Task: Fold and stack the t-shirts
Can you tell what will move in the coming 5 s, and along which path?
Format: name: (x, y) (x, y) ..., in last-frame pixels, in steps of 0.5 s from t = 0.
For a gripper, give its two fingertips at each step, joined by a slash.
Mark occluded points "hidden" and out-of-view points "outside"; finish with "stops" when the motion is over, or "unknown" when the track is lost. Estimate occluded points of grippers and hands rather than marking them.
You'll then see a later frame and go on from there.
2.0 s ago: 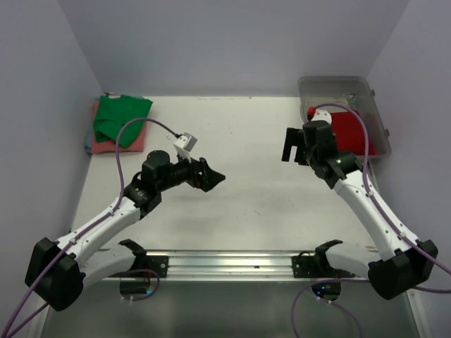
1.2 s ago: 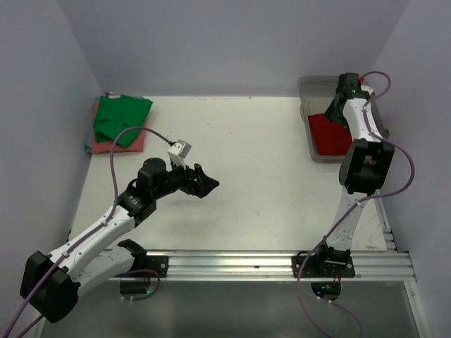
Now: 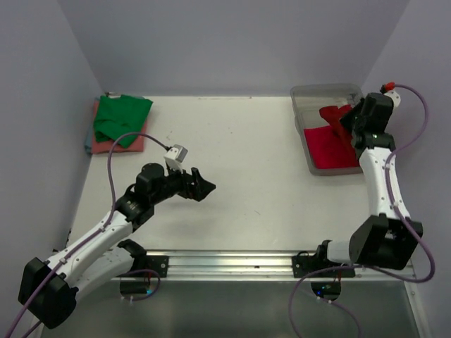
dark red t-shirt: (347, 131) (279, 144) (203, 214) (202, 214) (202, 214) (201, 211) (200, 206) (227, 206) (246, 212) (233, 218) (225, 208)
robot's left gripper: (197, 178)/(214, 185) (186, 173)/(206, 178) (161, 169)/(184, 167) (161, 173)/(185, 170) (190, 196)/(208, 201) (208, 222)/(224, 237) (210, 215)/(217, 221) (222, 204)/(222, 204) (224, 172)/(224, 172) (193, 181)/(193, 181) (188, 170)/(188, 170)
robot's right gripper: (344, 116)/(344, 116) (272, 126)/(272, 126) (233, 160)/(245, 153) (229, 183)/(243, 175) (248, 195)/(267, 190) (265, 182)/(285, 180) (272, 181)/(293, 179) (277, 182)/(298, 181) (271, 187)/(291, 187) (267, 186)/(285, 185) (254, 227)/(270, 222)

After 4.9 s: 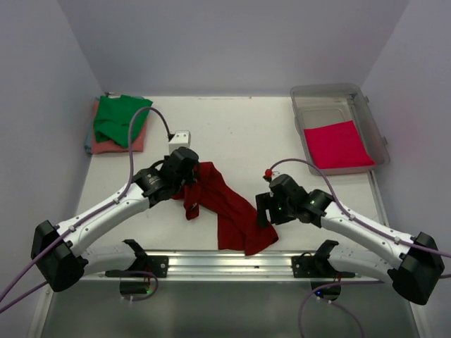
dark red t-shirt: (225, 208) (224, 208) (223, 207) (223, 205) (225, 197) (223, 195) (223, 195) (223, 195) (223, 195) (233, 189) (241, 185)
robot's left gripper: (188, 170)/(188, 170) (191, 169)/(191, 169) (188, 171)/(188, 171) (182, 170)/(182, 170) (166, 177)/(166, 177) (161, 180)/(182, 179) (205, 179)/(221, 191) (206, 179)/(217, 192) (206, 188)/(206, 188) (156, 145)/(156, 145) (139, 181)/(150, 174)
robot's right gripper: (257, 222)/(273, 218) (237, 244)/(252, 236) (245, 237)/(246, 237) (262, 213)/(262, 213) (276, 175)/(276, 175) (269, 168)/(269, 168) (268, 166)/(268, 166) (268, 169)/(268, 169) (273, 169)/(273, 169) (279, 165)/(279, 165) (299, 159)/(299, 159)

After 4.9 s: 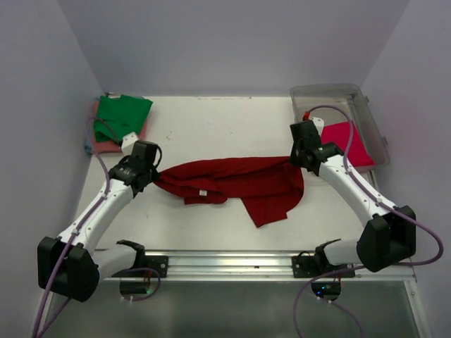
dark red t-shirt: (241, 184) (244, 185) (247, 186) (247, 186) (247, 186) (247, 186) (242, 180) (235, 173) (223, 188) (209, 210) (211, 201)
robot's left gripper: (145, 176)/(151, 173) (159, 175)/(181, 171) (205, 177)/(222, 190) (213, 183)/(226, 197) (220, 181)/(228, 191) (220, 185)/(223, 188) (213, 175)/(213, 175) (156, 122)/(156, 122) (111, 149)/(111, 149) (90, 130)/(90, 130) (159, 129)/(159, 129)
robot's right gripper: (298, 160)/(298, 160) (300, 160)/(300, 160) (298, 161)/(298, 161) (297, 161)/(297, 161) (297, 162)/(297, 162) (297, 162)/(297, 162) (297, 163)/(297, 163) (296, 147)/(296, 147) (313, 159)/(313, 159) (302, 134)/(302, 134) (277, 149)/(277, 149)

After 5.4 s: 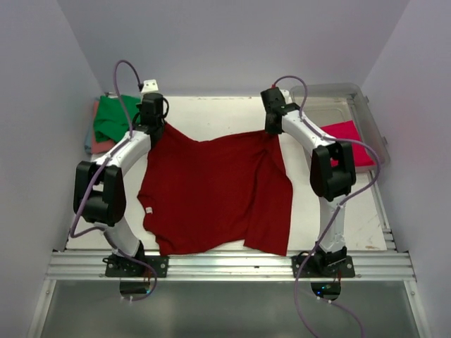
dark red t-shirt: (215, 190) (216, 185) (217, 183) (217, 183) (219, 181) (221, 177) (219, 176) stops
robot's left gripper: (151, 116)/(151, 116) (140, 97)/(164, 92) (180, 148)/(180, 148) (183, 166)/(183, 166) (181, 174)/(181, 174) (174, 166)/(174, 166) (165, 168)/(165, 168) (178, 158)/(178, 158) (186, 169)/(186, 169) (186, 170)/(186, 170) (185, 173)/(185, 173)
robot's right gripper: (275, 131)/(275, 131) (277, 125)/(296, 125) (270, 139)/(270, 139) (276, 169)/(276, 169) (281, 169)/(281, 169) (293, 172)/(293, 172) (300, 177)/(300, 177) (287, 137)/(287, 137) (254, 124)/(260, 124) (251, 135)/(256, 135) (254, 137)/(254, 137)

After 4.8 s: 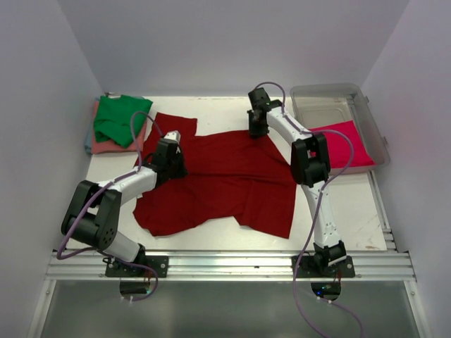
dark red t-shirt: (216, 176) (217, 175) (217, 174) (218, 174) (218, 174) (218, 173) (220, 172) (221, 170) (224, 167) stops
robot's left gripper: (186, 171)/(186, 171) (185, 174)/(185, 174) (185, 175)/(185, 175) (183, 175)/(183, 175) (180, 177)/(180, 177) (175, 193)/(175, 193) (179, 204)/(179, 204) (174, 199)/(174, 199) (175, 189)/(175, 189) (171, 168)/(174, 167) (154, 178)/(158, 176)
robot's right gripper: (253, 138)/(255, 137) (259, 133)/(259, 133) (282, 109)/(282, 109) (281, 131)/(299, 130) (277, 173)/(277, 173) (276, 190)/(276, 190) (278, 192)/(278, 192) (294, 193)/(294, 193) (295, 194)/(295, 194) (275, 180)/(291, 180) (206, 205)/(221, 195)

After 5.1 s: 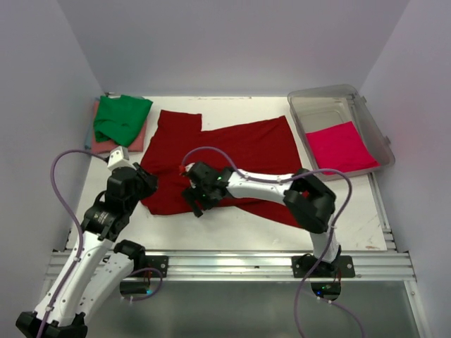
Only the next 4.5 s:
dark red t-shirt: (224, 167) (224, 167) (224, 167) (227, 164) (230, 161) (230, 161) (230, 161) (230, 161) (230, 161) (237, 158)
robot's left gripper: (152, 179)/(156, 177) (151, 186)/(155, 184) (153, 188)/(156, 186) (164, 197)/(168, 195) (175, 196)/(178, 195) (171, 188)/(174, 187) (155, 182)/(158, 180) (156, 186)/(159, 185) (156, 187)/(160, 185) (170, 196)/(173, 195)
robot's right gripper: (196, 213)/(210, 202) (174, 213)/(185, 204) (178, 207)/(178, 207) (207, 146)/(207, 146) (206, 153)/(210, 156) (197, 149)/(214, 142) (198, 187)/(210, 177) (178, 174)/(189, 164) (189, 176)/(189, 176) (196, 111)/(196, 111)

